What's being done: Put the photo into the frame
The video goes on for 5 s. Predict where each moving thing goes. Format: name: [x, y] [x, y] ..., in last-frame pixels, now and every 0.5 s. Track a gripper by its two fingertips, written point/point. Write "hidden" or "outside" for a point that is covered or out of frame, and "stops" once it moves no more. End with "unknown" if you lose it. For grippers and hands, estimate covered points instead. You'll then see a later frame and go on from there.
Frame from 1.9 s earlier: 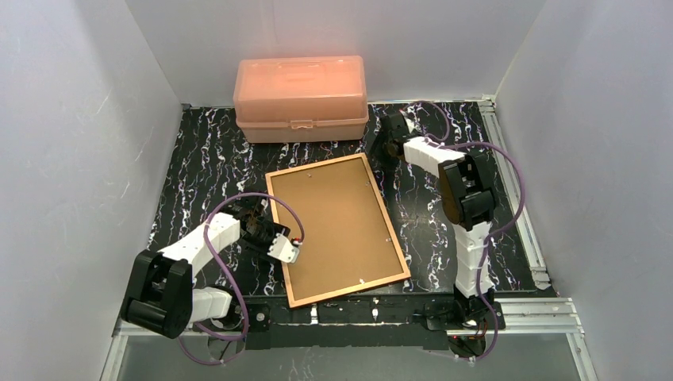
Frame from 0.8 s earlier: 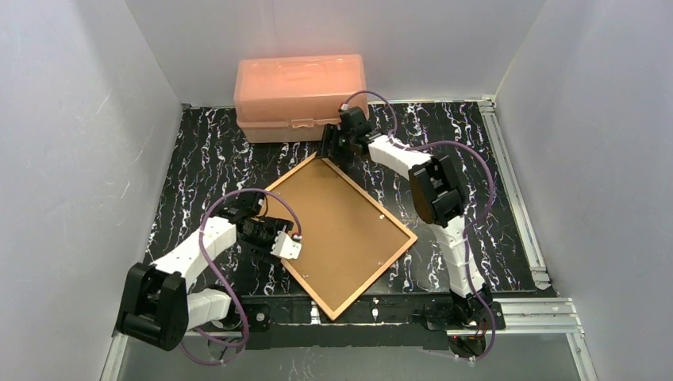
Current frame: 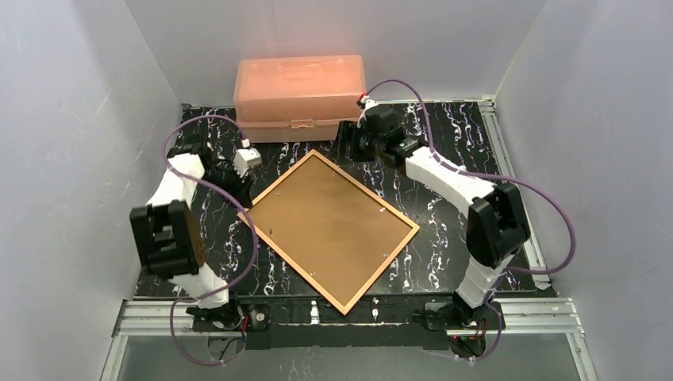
robot's left gripper: [248, 199]/[253, 206] [252, 195]/[254, 195] [258, 199]/[259, 200] [265, 207]/[265, 207] stops
robot's right gripper: [327, 154]/[348, 155] [302, 220]/[320, 215] [287, 234]/[303, 227] [276, 238]/[291, 230] [275, 247]/[289, 240] [270, 247]/[284, 241] [269, 248]/[282, 242] [269, 249]/[281, 243] [267, 250]/[280, 244] [265, 249]/[277, 242] [268, 239]/[280, 233]

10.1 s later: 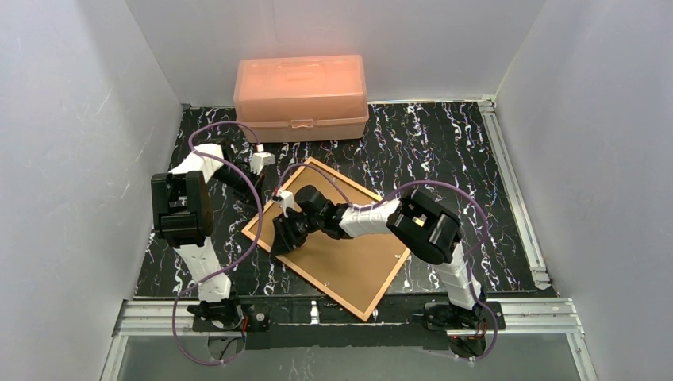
robot's left gripper: [265, 210]/[265, 210] [248, 216]/[251, 219] [245, 229]/[249, 236] [245, 231]/[248, 237] [245, 231]/[248, 236] [245, 231]/[248, 236] [246, 231]/[248, 235] [246, 231]/[249, 235] [246, 231]/[249, 235] [246, 225]/[249, 230] [257, 199]/[261, 200]
robot's right gripper: [270, 255]/[277, 248] [271, 239]/[280, 230] [274, 251]/[280, 241] [272, 255]/[277, 243] [270, 255]/[276, 241] [269, 261]/[273, 247] [271, 262]/[275, 248] [273, 259]/[275, 248] [273, 255]/[275, 248] [272, 263]/[278, 247] [307, 211]/[322, 202]

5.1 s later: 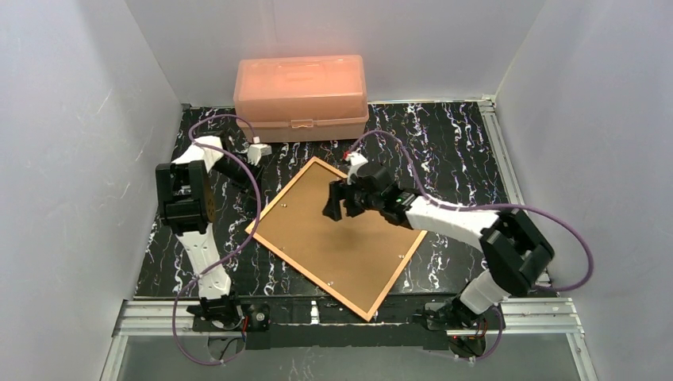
robot's left gripper: [261, 199]/[264, 200] [265, 208]/[267, 208] [264, 216]/[265, 216] [265, 238]/[265, 238] [266, 247]/[267, 248] [270, 222]/[272, 221] [272, 220]/[274, 220] [274, 225]/[277, 225] stops
robot's right gripper: [322, 211]/[342, 204] [386, 233]/[415, 240] [395, 246]/[422, 258] [396, 213]/[420, 225] [384, 186]/[408, 194] [318, 207]/[338, 216] [286, 214]/[304, 226] [275, 219]/[292, 230] [272, 219]/[289, 230] stops

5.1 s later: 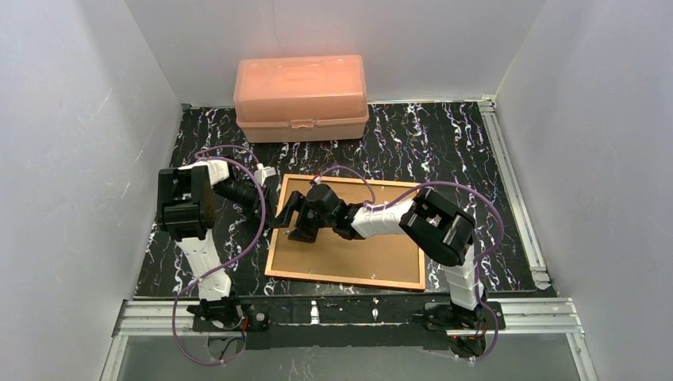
robot's left gripper: [276, 226]/[277, 226] [276, 226]/[277, 226] [276, 227]/[277, 226] [276, 227]/[277, 227] [276, 227]/[277, 227] [276, 227]/[277, 227] [276, 227]/[277, 227] [270, 221]/[272, 221] [241, 200]/[258, 202] [228, 192]/[249, 198] [224, 189]/[248, 195]
robot's right gripper: [271, 225]/[288, 236] [272, 226]/[289, 237] [269, 223]/[287, 233] [270, 222]/[288, 230] [269, 220]/[287, 228] [267, 220]/[284, 228] [264, 220]/[279, 228] [260, 214]/[279, 214] [322, 271]/[332, 250] [331, 293]/[335, 275] [333, 285]/[336, 274]

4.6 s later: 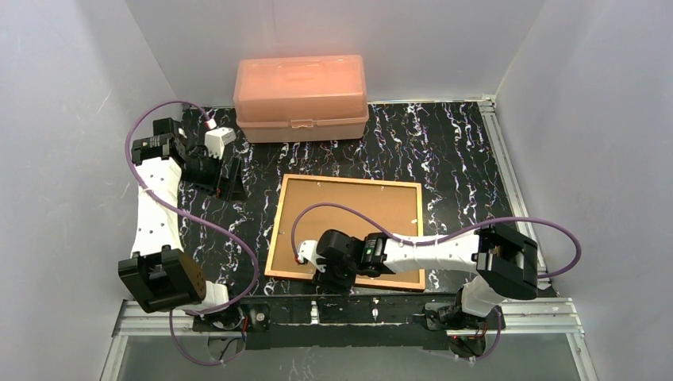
wooden picture frame: [349, 229] [349, 229] [350, 229] [352, 226] [349, 214] [345, 212] [344, 209] [342, 206] [340, 202] stops
robot's left gripper: [226, 191]/[248, 197] [226, 189]/[249, 195] [233, 187]/[252, 198] [245, 211]/[256, 241] [257, 225]/[260, 259] [264, 209]/[262, 234] [272, 208]/[269, 223] [275, 209]/[274, 213] [272, 202]/[271, 207] stops
robot's right gripper: [332, 292]/[336, 275] [333, 286]/[336, 276] [333, 279]/[333, 278] [325, 267]/[325, 266] [313, 240]/[313, 239] [307, 239]/[308, 238] [307, 234]/[307, 233] [306, 229]/[308, 226] [312, 223]/[323, 196] [336, 238]/[344, 204] [340, 221]/[343, 206]

